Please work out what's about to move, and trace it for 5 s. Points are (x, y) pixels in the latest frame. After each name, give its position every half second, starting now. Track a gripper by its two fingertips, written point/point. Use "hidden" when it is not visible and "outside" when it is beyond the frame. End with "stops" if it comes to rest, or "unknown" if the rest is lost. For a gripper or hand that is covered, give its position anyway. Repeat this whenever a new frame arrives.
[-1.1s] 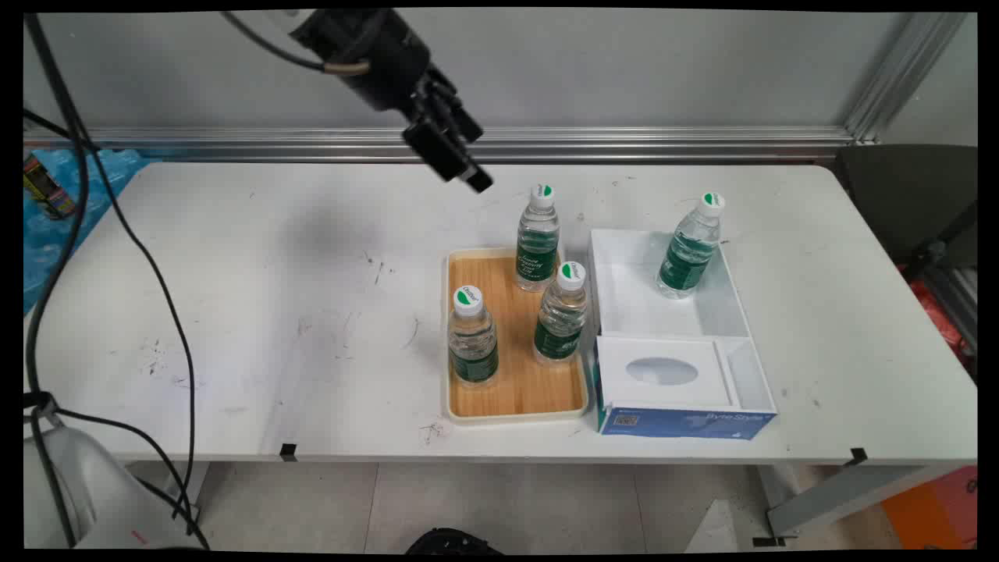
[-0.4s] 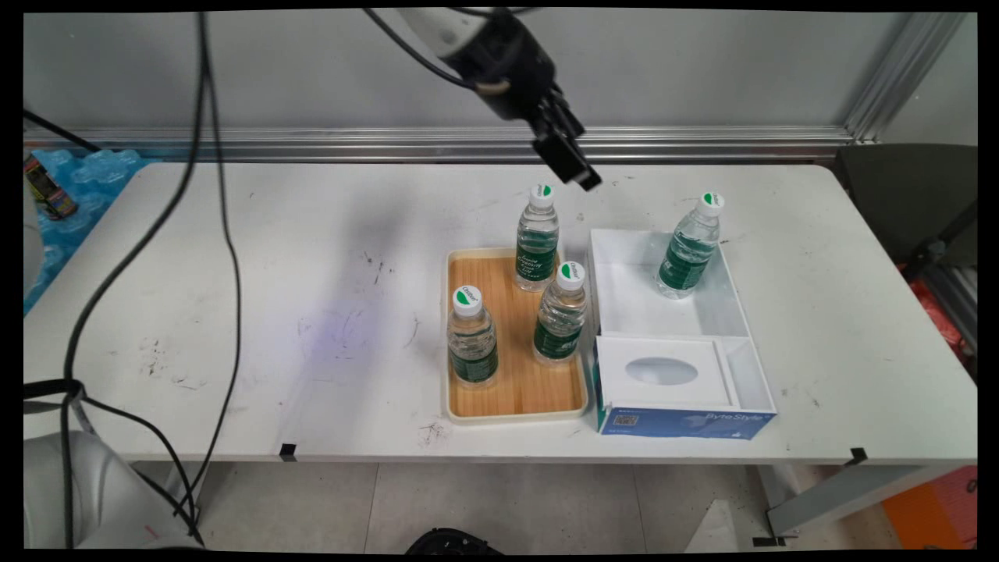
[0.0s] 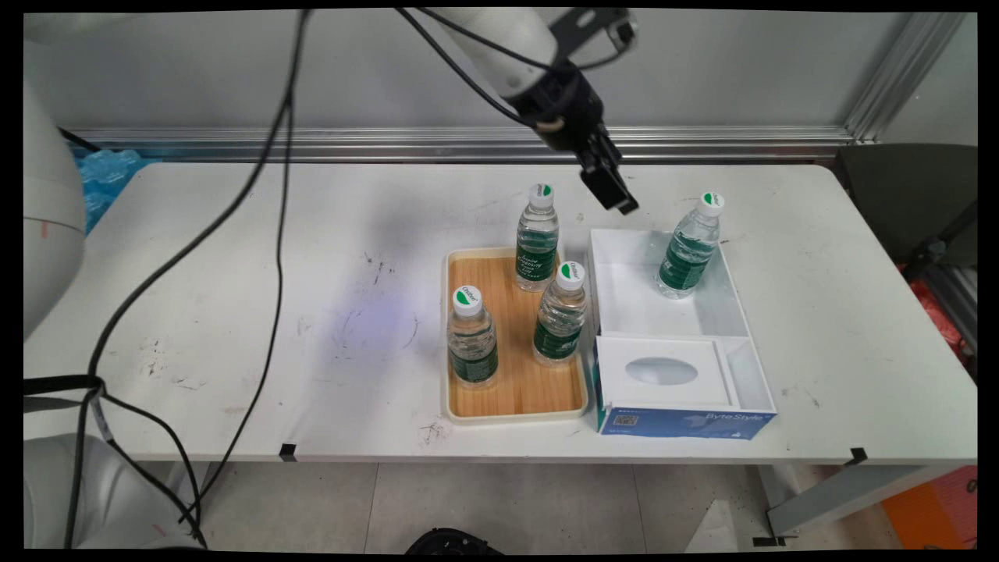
clear water bottle with green label: (688, 250) (688, 250) (688, 250) (689, 250) (690, 247) (687, 218) (684, 190) (654, 140) (584, 109) (534, 132) (487, 164)
black robot gripper: (631, 209)/(618, 161) (661, 237)/(649, 189) (687, 256)/(677, 211) (698, 264)/(689, 222) (704, 261)/(696, 233) (700, 236)/(693, 206) (697, 211)/(690, 180) (668, 165)/(662, 134) (598, 134)/(593, 103) (547, 156)/(544, 124) (499, 187)/(499, 154)

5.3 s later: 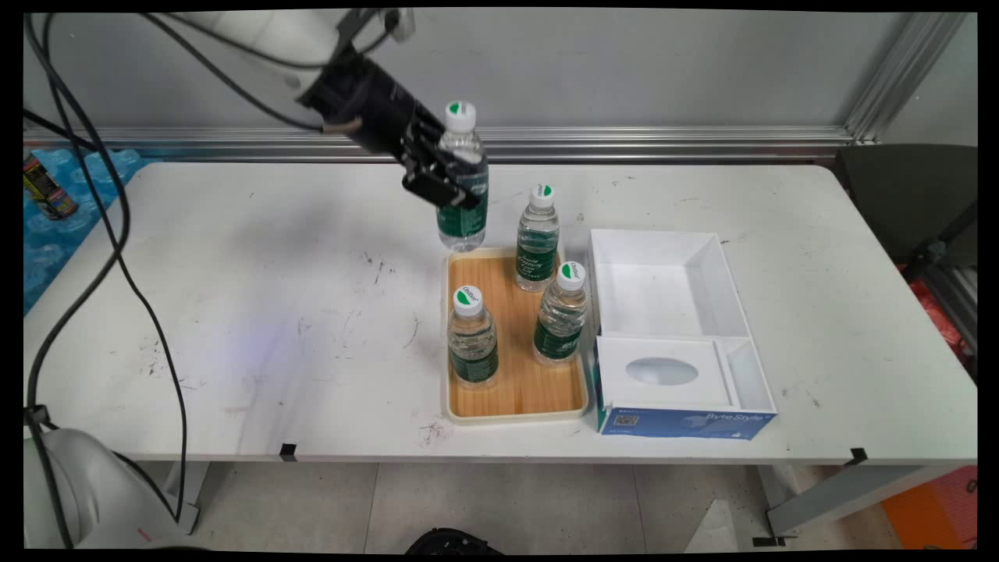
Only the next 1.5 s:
clear water bottle with green label: (462, 181) (470, 216) (477, 238) (482, 253)
black robot gripper: (473, 203)/(475, 170) (477, 235)/(478, 205) (484, 256)/(485, 226) (490, 270)/(490, 239)

